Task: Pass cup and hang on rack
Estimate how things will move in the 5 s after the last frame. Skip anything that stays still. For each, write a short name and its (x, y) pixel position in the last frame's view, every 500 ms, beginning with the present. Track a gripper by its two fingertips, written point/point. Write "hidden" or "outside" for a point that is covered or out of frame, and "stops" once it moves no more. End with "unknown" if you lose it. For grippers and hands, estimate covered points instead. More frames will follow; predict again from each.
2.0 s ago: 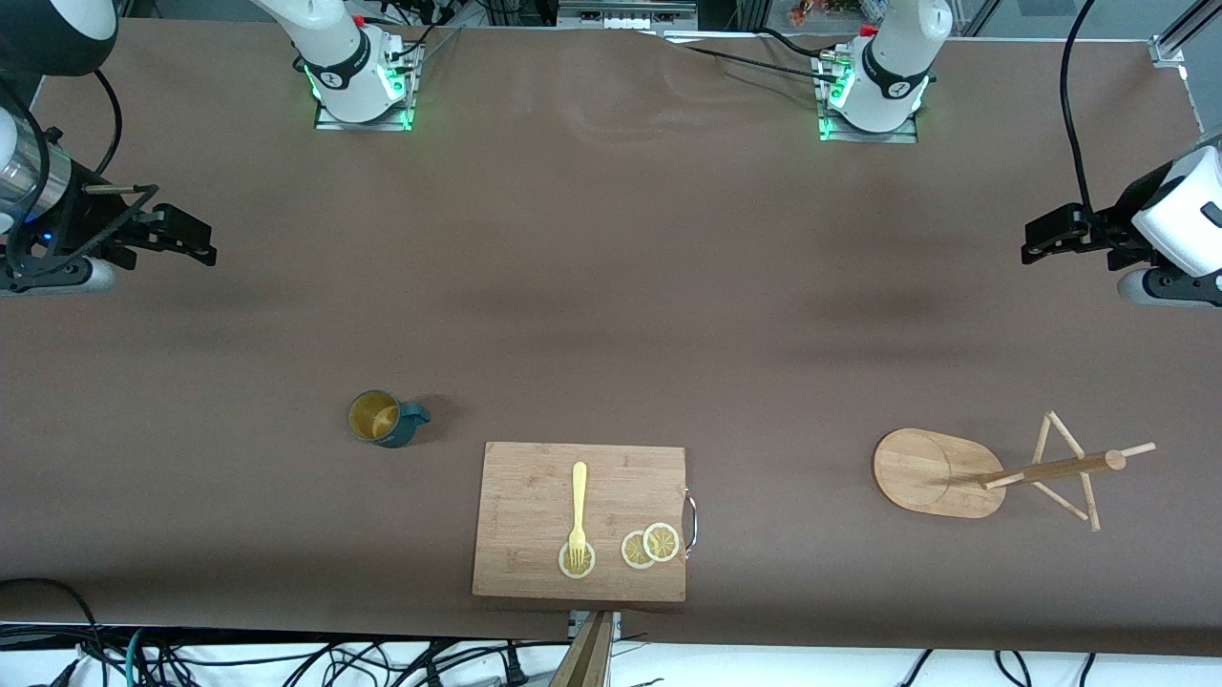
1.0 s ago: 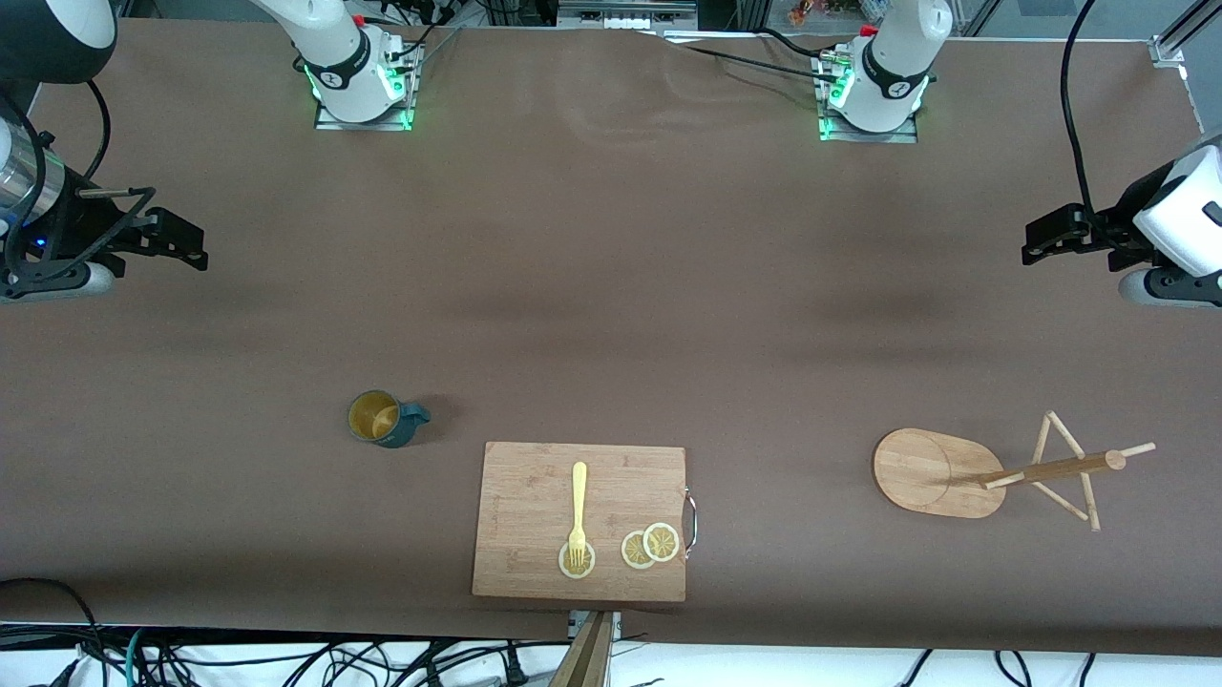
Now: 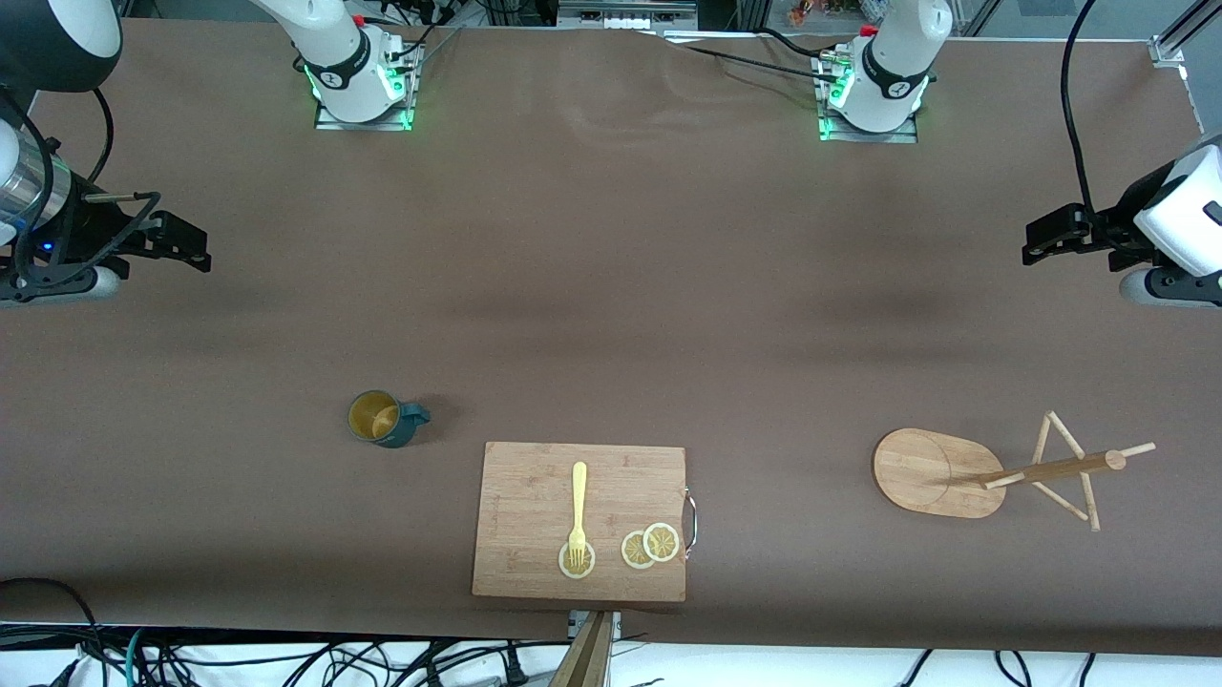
teal mug with yellow interior: (386, 418) (386, 418) (386, 418) (386, 418) (392, 418) (424, 416) (456, 414) (593, 350) (688, 309) (701, 306) (703, 305)
robot's right gripper: (129, 271)/(204, 264) (133, 272)/(207, 266) (198, 311)/(265, 302) (278, 384)/(336, 375) (317, 428)/(360, 420) (354, 434)/(361, 433) (425, 422)/(427, 421) (581, 345)/(583, 345) (670, 311)/(672, 310) (670, 314)/(691, 307) (636, 309)/(672, 301)

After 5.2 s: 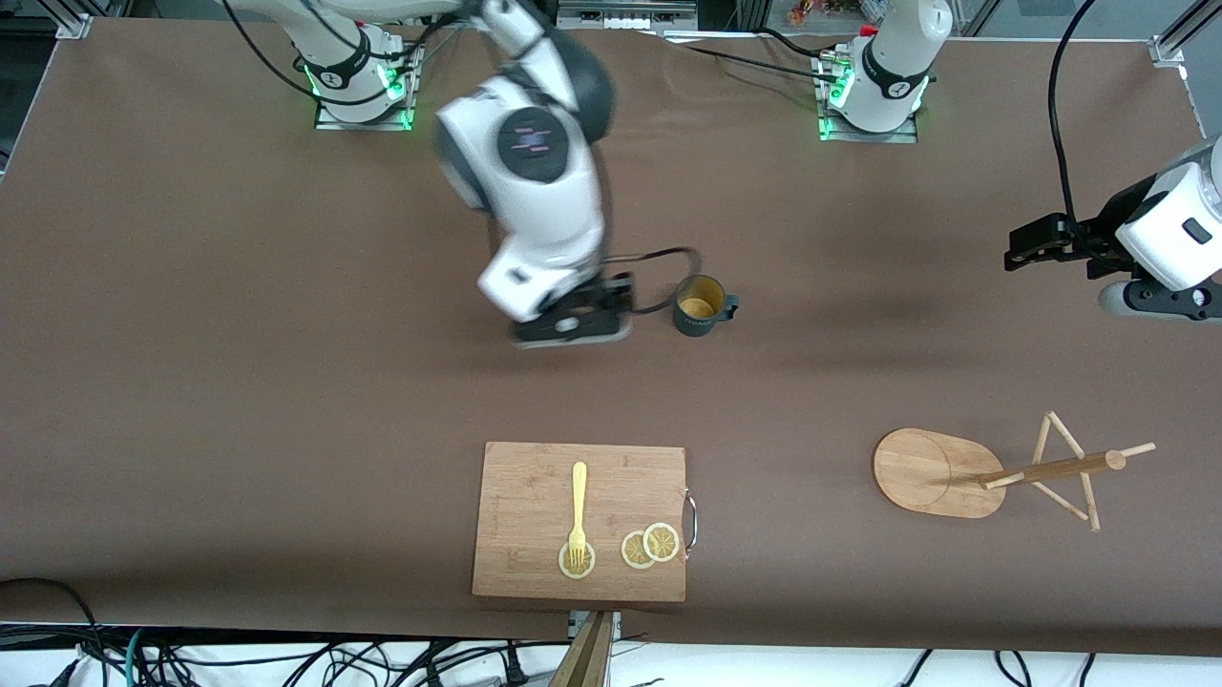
robot's left gripper: (1009, 261)/(1084, 269) (981, 251)/(1054, 268) (921, 223)/(970, 272) (861, 229)/(872, 289) (804, 247)/(807, 301) (768, 270)/(772, 318) (748, 278)/(756, 323) (731, 280)/(738, 326) (719, 281)/(725, 325) (712, 302)/(714, 316) (709, 295)/(710, 306)
robot's right gripper: (553, 325)/(610, 320) (317, 313)/(387, 316) (177, 241)/(247, 244) (145, 227)/(219, 228) (147, 224)/(223, 224) (141, 224)/(217, 224) (134, 235)/(211, 236) stops

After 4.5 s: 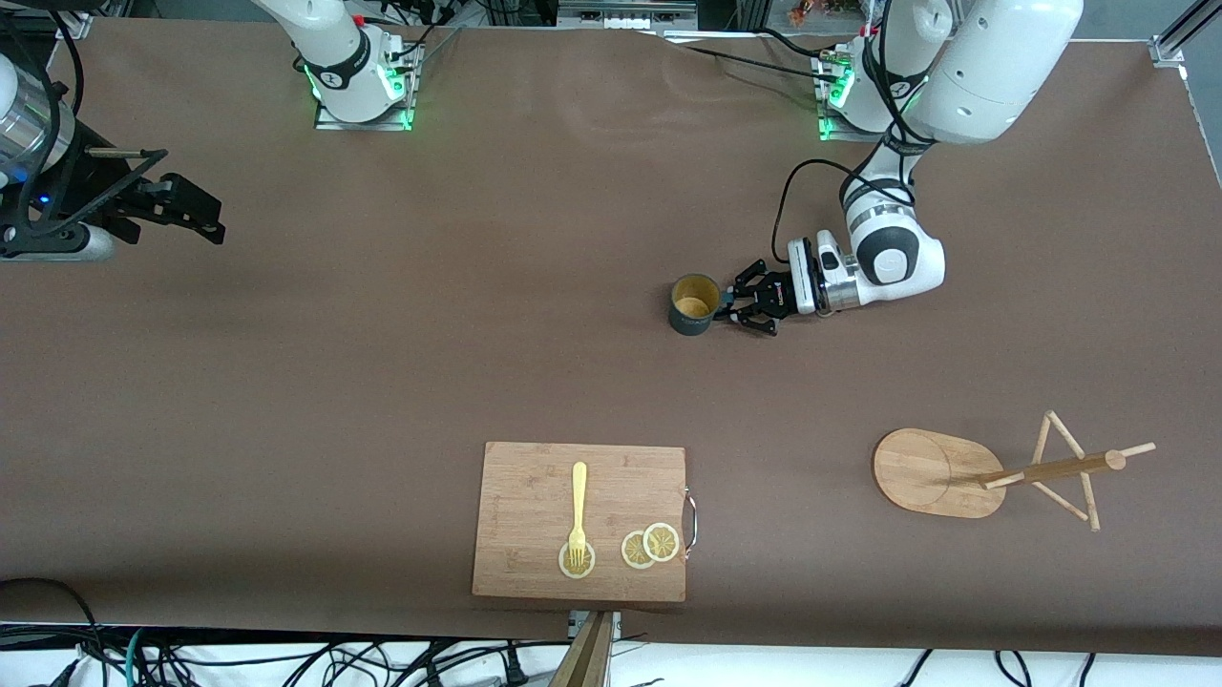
teal mug with yellow interior: (697, 305) (717, 310) (738, 315) (852, 337) (953, 360) (1004, 378) (1029, 395) (1045, 412) (1047, 420) stops
robot's left gripper: (712, 300)/(715, 317) (709, 295)/(710, 306) (746, 296)/(745, 308) (855, 308)/(849, 319) (970, 328)/(959, 336) (1001, 346)/(988, 351) (1038, 360)/(1023, 362) (1055, 381)/(1039, 381) (1065, 395)/(1045, 393) (1080, 389)/(1023, 382) (1066, 347)/(1008, 344)

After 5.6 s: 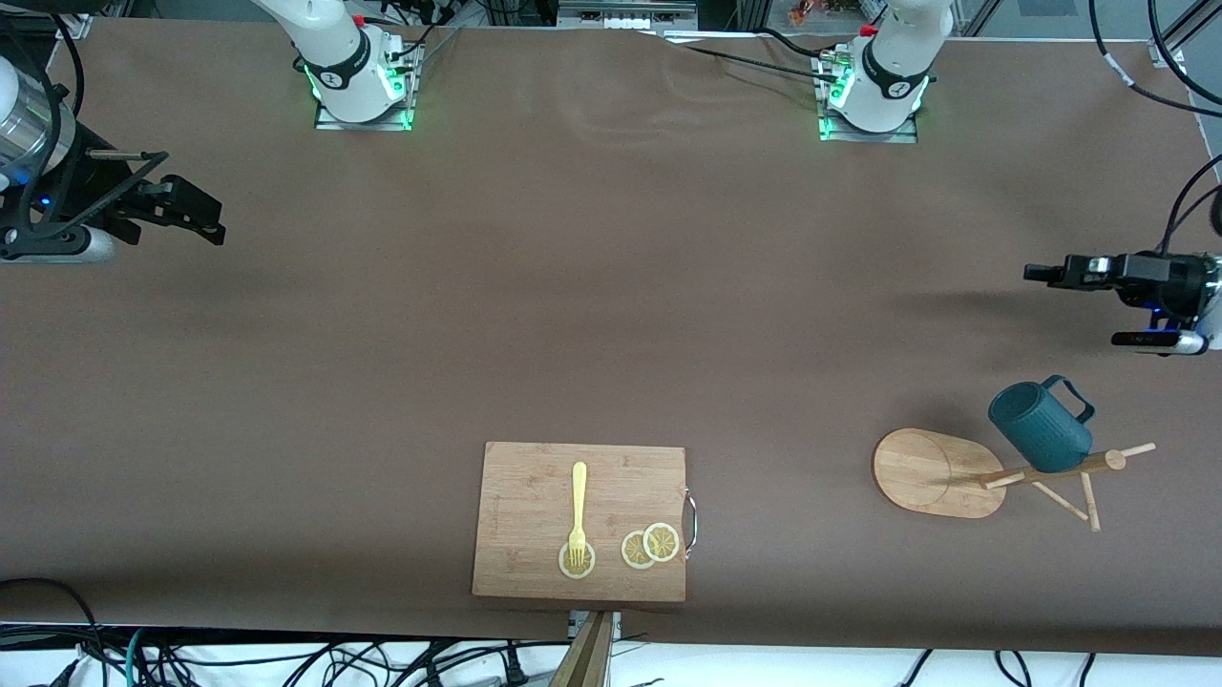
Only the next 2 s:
robot's left gripper: (1064, 262)/(1026, 269) (1044, 221)/(1042, 243) (989, 225)/(1037, 260) (1035, 250)/(1111, 284) (1038, 220)/(1119, 228)

